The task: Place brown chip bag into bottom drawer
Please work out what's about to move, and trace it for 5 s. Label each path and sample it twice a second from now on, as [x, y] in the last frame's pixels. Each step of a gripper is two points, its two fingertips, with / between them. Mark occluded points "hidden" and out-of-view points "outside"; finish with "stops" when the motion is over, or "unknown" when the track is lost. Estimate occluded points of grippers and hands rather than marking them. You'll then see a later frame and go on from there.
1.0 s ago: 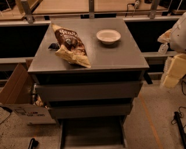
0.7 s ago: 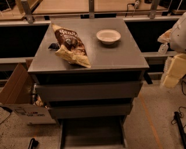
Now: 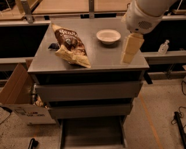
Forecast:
brown chip bag: [71, 47] [71, 47] [71, 47] [71, 47] [70, 47] [69, 42] [64, 29] [72, 49] [85, 62] [82, 66] [76, 79]
robot gripper: [126, 64]/[124, 61] [94, 61]/[93, 58] [74, 65]/[73, 62] [69, 61]/[69, 57] [64, 56]/[65, 53] [60, 45]/[62, 42] [61, 22]/[62, 18] [75, 40]/[75, 36] [92, 53]/[91, 47] [89, 58]/[88, 53] [84, 75]/[83, 70]

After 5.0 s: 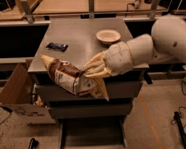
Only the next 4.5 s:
brown chip bag: [76, 79] [75, 102] [75, 124] [74, 140] [73, 142] [83, 140] [87, 138] [90, 137] [93, 136] [92, 139]
robot gripper: [84, 75]/[83, 70] [84, 100]/[83, 95] [83, 125]/[83, 120] [83, 142]/[82, 137] [81, 143]/[81, 139] [88, 139]/[88, 135] [92, 137]/[92, 134] [94, 136]/[94, 133] [96, 136]/[96, 132] [97, 142]/[97, 128]

